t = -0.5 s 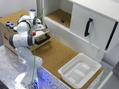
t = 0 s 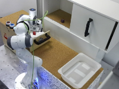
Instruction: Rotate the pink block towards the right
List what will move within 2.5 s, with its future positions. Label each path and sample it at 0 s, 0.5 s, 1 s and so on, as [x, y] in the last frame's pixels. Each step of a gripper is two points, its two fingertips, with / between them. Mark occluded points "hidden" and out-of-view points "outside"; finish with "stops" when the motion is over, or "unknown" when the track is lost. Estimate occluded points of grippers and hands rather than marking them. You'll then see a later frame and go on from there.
pink block: [34, 33] [35, 34] [35, 35] stops
gripper: [36, 31]/[34, 31] [37, 32]/[35, 31] [36, 33]/[34, 32] [36, 33]/[35, 32] [37, 32]/[33, 29] [36, 29]/[30, 27]

